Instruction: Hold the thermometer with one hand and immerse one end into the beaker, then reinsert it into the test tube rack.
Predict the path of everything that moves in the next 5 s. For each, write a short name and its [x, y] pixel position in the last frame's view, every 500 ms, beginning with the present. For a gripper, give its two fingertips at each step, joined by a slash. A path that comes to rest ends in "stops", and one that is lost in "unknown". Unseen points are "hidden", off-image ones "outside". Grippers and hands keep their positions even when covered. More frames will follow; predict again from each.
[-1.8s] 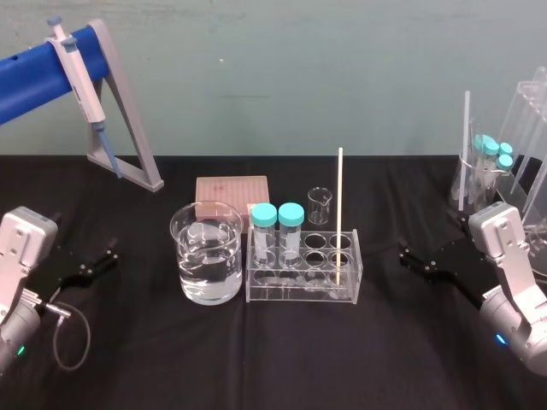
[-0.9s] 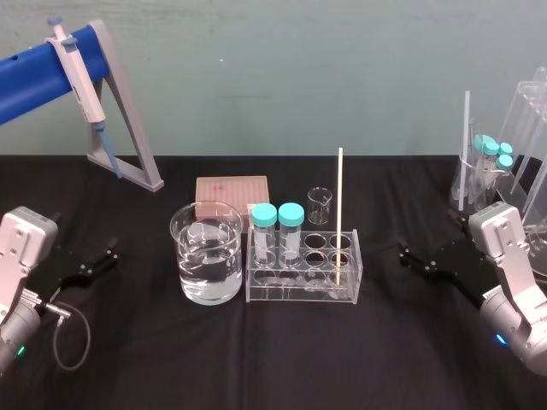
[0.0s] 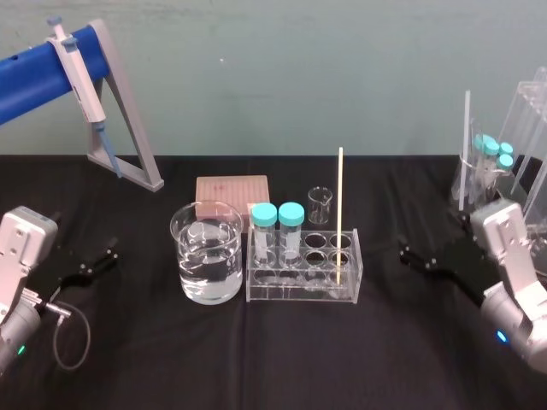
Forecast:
thin wooden stick (thermometer): [339, 216] [339, 216] [339, 216] [339, 216] [339, 216] [339, 216] [339, 216] [339, 216] [342, 216] [344, 199] [342, 154]
robot's right gripper: [398, 236]/[444, 212] [383, 215]/[426, 201] [360, 181]/[399, 175] [337, 183]/[372, 182] [325, 182]/[358, 184] [312, 190]/[347, 189] [311, 184]/[341, 181] [318, 184]/[332, 183] [328, 187]/[331, 187] [330, 169]/[332, 168] [323, 123]/[326, 121]

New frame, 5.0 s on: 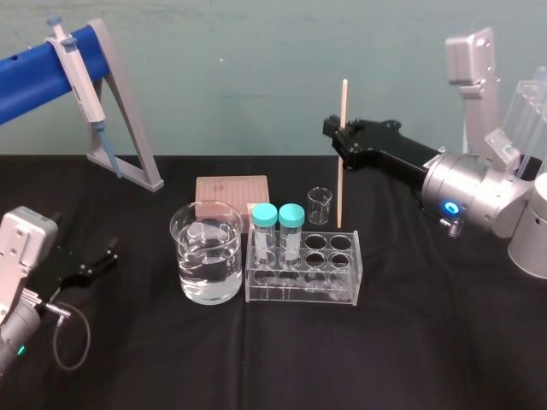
thin wooden stick (thermometer): [342, 154] [304, 110] [243, 138] [195, 163] [200, 181] [205, 198] [207, 205] stops
robot's right gripper: [323, 123]/[326, 121] [282, 77]/[285, 75] [197, 98]/[200, 96] [170, 139]/[173, 138] [180, 160]/[182, 158] [181, 172]/[184, 170] [186, 176]/[188, 174] stops

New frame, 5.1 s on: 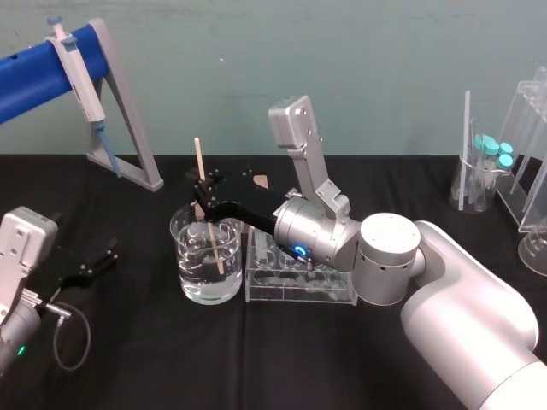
thin wooden stick (thermometer): [209, 206] [209, 206] [209, 206] [209, 206] [209, 206] [209, 206] [209, 206] [209, 206] [205, 184] [221, 126] [317, 106]
robot's right gripper: [185, 175]/[188, 173] [185, 175]/[188, 173] [185, 175]/[188, 173] [185, 175]/[188, 173] [185, 175]/[188, 173] [185, 175]/[188, 173] [185, 175]/[188, 173] [185, 175]/[188, 173] [183, 155]/[186, 153] [199, 93]/[203, 91] [301, 63]/[304, 62]

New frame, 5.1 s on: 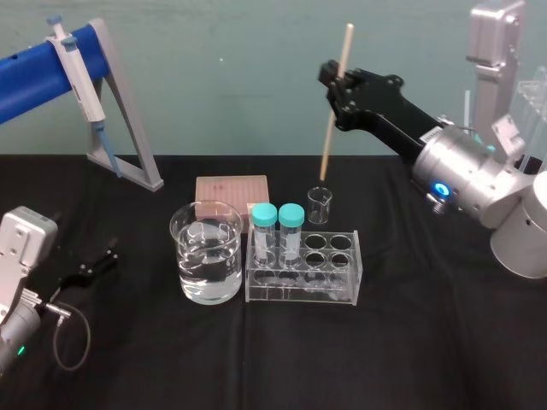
thin wooden stick (thermometer): [336, 102] [356, 149] [358, 168] [352, 179] [345, 189] [341, 199] [338, 208] [344, 206] [343, 216] stops
robot's right gripper: [320, 67]/[323, 66] [343, 115]/[346, 114] [345, 135]/[348, 134] [336, 147]/[339, 146] [327, 158]/[330, 157] [325, 169]/[328, 167] [323, 182]/[326, 180] [316, 183]/[333, 175] [310, 185]/[343, 170] [317, 177]/[357, 161] [355, 151]/[404, 133]

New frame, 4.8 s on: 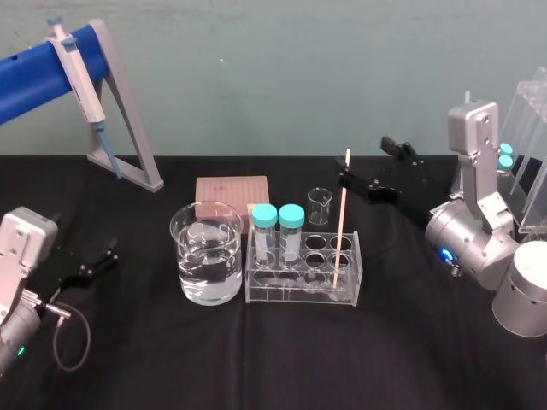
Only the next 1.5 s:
robot's right gripper: [334, 159]/[377, 141] [390, 154]/[443, 144] [375, 194]/[422, 186] [370, 194]/[417, 185]

